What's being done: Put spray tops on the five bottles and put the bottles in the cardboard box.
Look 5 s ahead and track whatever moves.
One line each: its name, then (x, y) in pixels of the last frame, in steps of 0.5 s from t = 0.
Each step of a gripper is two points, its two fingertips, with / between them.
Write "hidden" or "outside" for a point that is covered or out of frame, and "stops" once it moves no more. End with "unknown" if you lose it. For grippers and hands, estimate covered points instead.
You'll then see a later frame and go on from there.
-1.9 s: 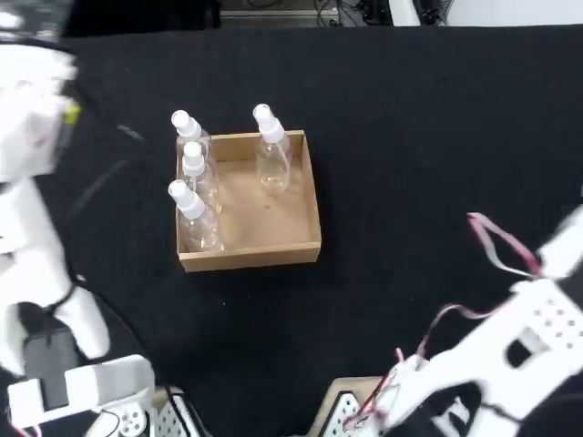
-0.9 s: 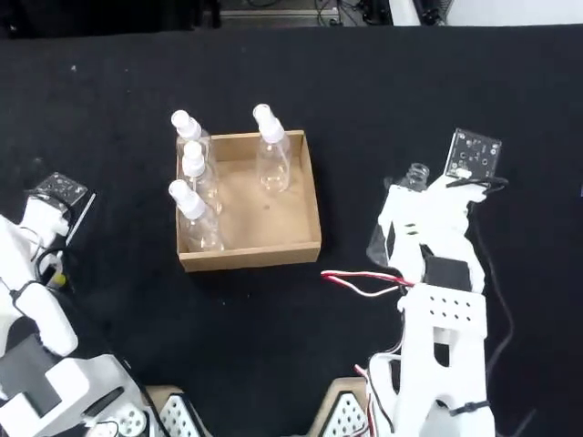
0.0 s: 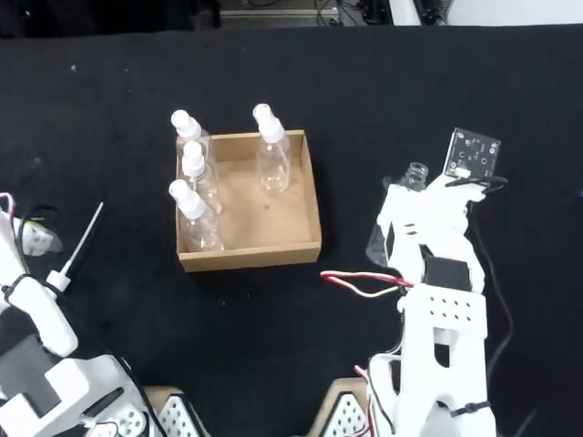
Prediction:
white spray top with dip tube: (67, 264) (67, 264) (73, 287) (78, 297) (86, 294) (84, 294) (54, 269) (34, 175) (124, 110) (276, 88) (313, 93)
clear plastic bottle: (396, 218) (396, 218) (395, 219) (394, 220) (394, 220) (394, 220) (394, 222) (368, 220) (342, 219) (330, 221) (327, 221)
left gripper: (40, 284)/(56, 298) (44, 280)/(60, 294) (43, 288)/(55, 284) (46, 292)/(67, 262) (56, 289)/(84, 253) (59, 292)/(71, 273) (29, 261)/(41, 244) (4, 157)/(15, 141) (98, 79)/(121, 70) (262, 40)/(303, 43) (298, 44)/(344, 47)
right gripper: (387, 178)/(427, 186) (387, 178)/(427, 186) (386, 181)/(426, 188) (385, 182)/(425, 189) (385, 182)/(425, 189) (385, 182)/(425, 189) (385, 183)/(425, 190) (350, 185)/(393, 185) (317, 188)/(361, 180) (301, 192)/(344, 180) (298, 194)/(340, 181)

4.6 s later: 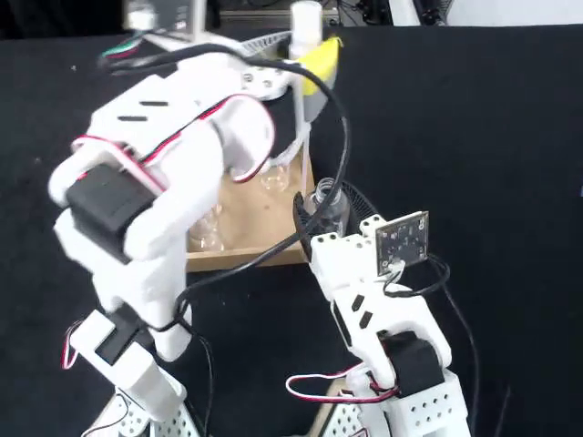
white spray top with dip tube: (306, 84) (314, 95) (323, 107) (320, 103) (311, 89) (302, 76) (319, 99) (329, 111) stops
left gripper: (294, 33)/(340, 38) (299, 47)/(345, 49) (303, 62)/(350, 59) (300, 60)/(345, 56) (291, 47)/(334, 44) (281, 34)/(323, 32) (305, 56)/(346, 63) (316, 66)/(359, 77) stops

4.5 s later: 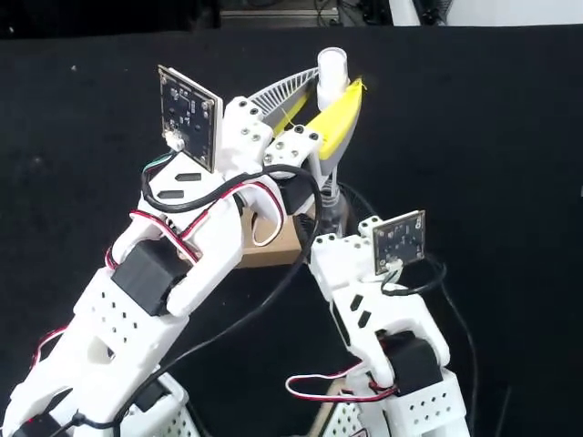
white spray top with dip tube: (332, 113) (331, 113) (330, 113) (329, 113) (332, 114) (329, 127) (326, 151) (324, 171) (305, 170) (279, 159) (272, 168)
clear plastic bottle: (327, 221) (327, 221) (327, 221) (327, 221) (327, 221) (327, 222) (325, 221) (323, 218) (304, 204) (280, 189) (276, 195)
left gripper: (320, 68)/(361, 78) (319, 69)/(360, 79) (319, 69)/(360, 79) (319, 69)/(360, 79) (320, 69)/(361, 80) (318, 86)/(357, 96) (272, 117)/(320, 126) (165, 141)/(240, 145) (70, 174)/(158, 167) (6, 214)/(95, 192) (34, 248)/(111, 217)
right gripper: (297, 196)/(339, 182) (297, 196)/(339, 182) (297, 196)/(339, 182) (297, 196)/(339, 182) (297, 196)/(339, 182) (297, 196)/(339, 182) (296, 192)/(339, 179) (293, 184)/(338, 171) (276, 171)/(319, 158) (252, 162)/(292, 148) (249, 172)/(285, 159)

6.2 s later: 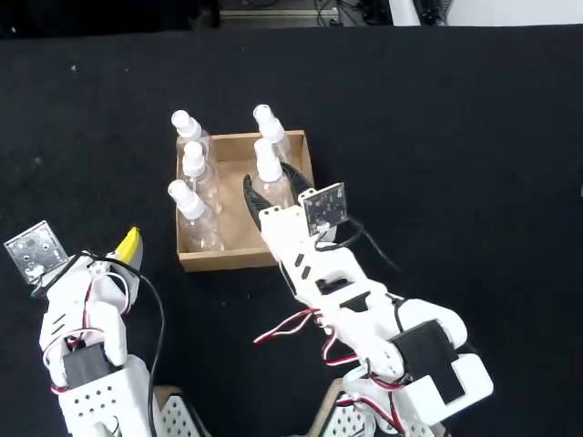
white spray top with dip tube: (270, 171) (269, 174) (269, 176) (270, 175) (270, 175) (274, 177) (280, 179) stops
left gripper: (66, 259)/(137, 227) (66, 259)/(137, 227) (66, 259)/(137, 227) (66, 259)/(137, 227) (66, 259)/(137, 227) (66, 259)/(137, 227) (66, 259)/(137, 227) (66, 259)/(137, 227) (66, 259)/(137, 227) (95, 256)/(120, 242) (131, 283)/(142, 279)
right gripper: (247, 175)/(281, 162) (247, 179)/(280, 167) (247, 179)/(280, 167) (247, 179)/(280, 167) (247, 178)/(280, 167) (250, 178)/(284, 165) (254, 178)/(297, 161) (251, 173)/(306, 153) (245, 161)/(308, 136) (318, 139)/(361, 124) (374, 207)/(393, 204)

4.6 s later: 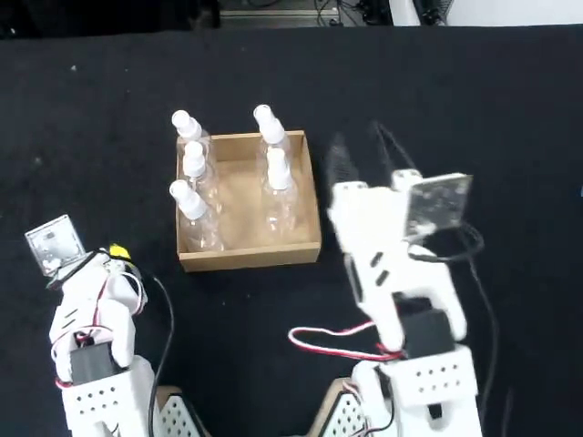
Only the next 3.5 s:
left gripper: (102, 255)/(116, 246) (138, 290)/(148, 288) (142, 304)/(151, 304) stops
right gripper: (337, 134)/(374, 122) (383, 226)/(398, 224) (377, 284)/(388, 284) (376, 289)/(387, 289) stops

